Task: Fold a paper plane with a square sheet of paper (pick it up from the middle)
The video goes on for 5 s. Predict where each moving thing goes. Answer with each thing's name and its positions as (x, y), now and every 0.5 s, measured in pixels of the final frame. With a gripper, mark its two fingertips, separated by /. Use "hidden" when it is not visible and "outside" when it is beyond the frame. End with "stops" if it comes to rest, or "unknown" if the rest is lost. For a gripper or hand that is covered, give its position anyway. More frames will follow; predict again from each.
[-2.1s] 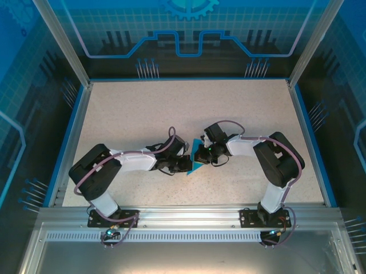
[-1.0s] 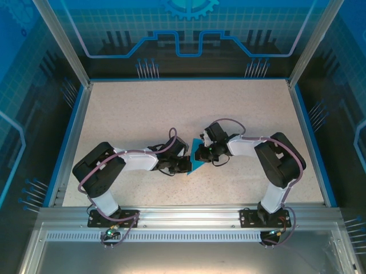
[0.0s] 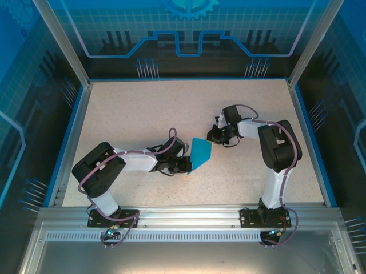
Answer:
blue folded paper: (200, 154) (198, 154) (197, 155) (196, 155) (194, 148) (193, 142) (191, 135) (191, 135) (191, 137) (171, 133) (160, 134)
robot's left gripper: (190, 170)/(190, 170) (186, 171)/(188, 171) (177, 157)/(188, 155) (169, 158)/(183, 152) (166, 160)/(180, 152) (176, 156)/(185, 148) (183, 148)/(188, 141) (185, 143)/(187, 140) (185, 142)/(186, 142) (169, 136)/(170, 136) (152, 143)/(153, 143)
robot's right gripper: (208, 140)/(208, 140) (216, 126)/(219, 127) (205, 147)/(215, 150) (195, 154)/(202, 156) (192, 152)/(192, 152) (193, 133)/(193, 133) (191, 133)/(191, 133) (190, 134)/(190, 134) (190, 135)/(192, 136) (206, 132)/(216, 136) (213, 140)/(226, 145)

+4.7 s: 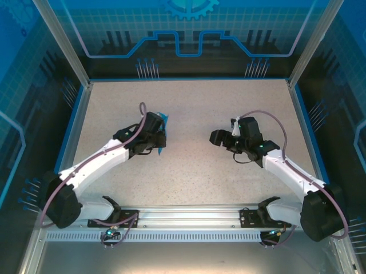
blue folded paper: (161, 131) (159, 136) (168, 145) (179, 149) (182, 149) (184, 148) (183, 148) (182, 149) (181, 158) stops
robot's left gripper: (160, 138)/(161, 138) (154, 143)/(156, 143) (165, 148)/(171, 150) (165, 142)/(180, 140) (154, 150)/(168, 143) (145, 154)/(159, 145) (147, 153)/(160, 144) (148, 154)/(161, 145) (161, 150)/(168, 146) (173, 151)/(177, 149) (175, 151)/(178, 149)
robot's right gripper: (211, 137)/(223, 142) (214, 140)/(226, 145) (215, 141)/(228, 146) (206, 147)/(221, 150) (179, 148)/(194, 147) (173, 157)/(182, 155) (182, 157)/(188, 156) (183, 159)/(187, 158) (185, 168)/(189, 165) (185, 162)/(189, 160) (179, 161)/(182, 161)

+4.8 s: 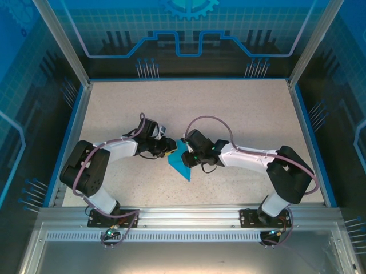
robot's left gripper: (173, 151)/(177, 149) (176, 149)/(179, 148) (172, 150)/(177, 147) (167, 160)/(175, 154) (168, 161)/(177, 155) (173, 158)/(180, 153) (177, 153)/(178, 152) (175, 156)/(175, 156) stops
robot's right gripper: (185, 159)/(188, 158) (179, 165)/(181, 164) (185, 165)/(187, 165) (184, 164)/(186, 164) (184, 163)/(186, 164) (185, 163)/(186, 163) (185, 163)/(186, 163) (190, 152)/(198, 150) (184, 166)/(192, 160) (181, 168)/(186, 164) (180, 165)/(188, 159)

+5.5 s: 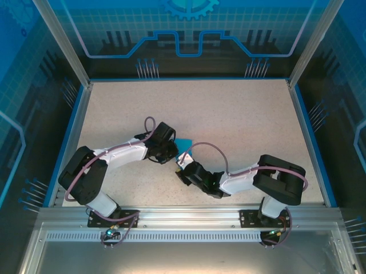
robot's left gripper: (175, 155)/(175, 155) (175, 155)/(175, 155) (173, 156)/(176, 154) (163, 153)/(173, 144) (164, 153)/(175, 145) (168, 152)/(177, 146) (172, 155)/(180, 150) (180, 153)/(184, 151) (184, 153)/(187, 152) stops
robot's right gripper: (179, 168)/(186, 163) (178, 165)/(182, 161) (181, 163)/(181, 163) (187, 158)/(187, 158) (189, 155)/(189, 155) stops

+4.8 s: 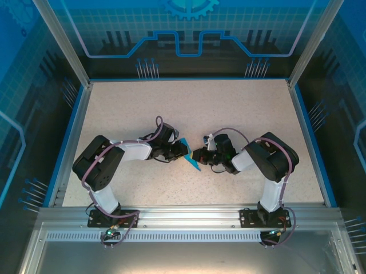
robot's right gripper: (191, 156)/(191, 156) (191, 156)/(191, 156) (190, 156)/(191, 156) (193, 152)/(195, 153) (193, 158)/(196, 158) (195, 160)/(195, 160) (195, 160)/(196, 161) (190, 159)/(192, 159) (193, 164)/(194, 164) stops

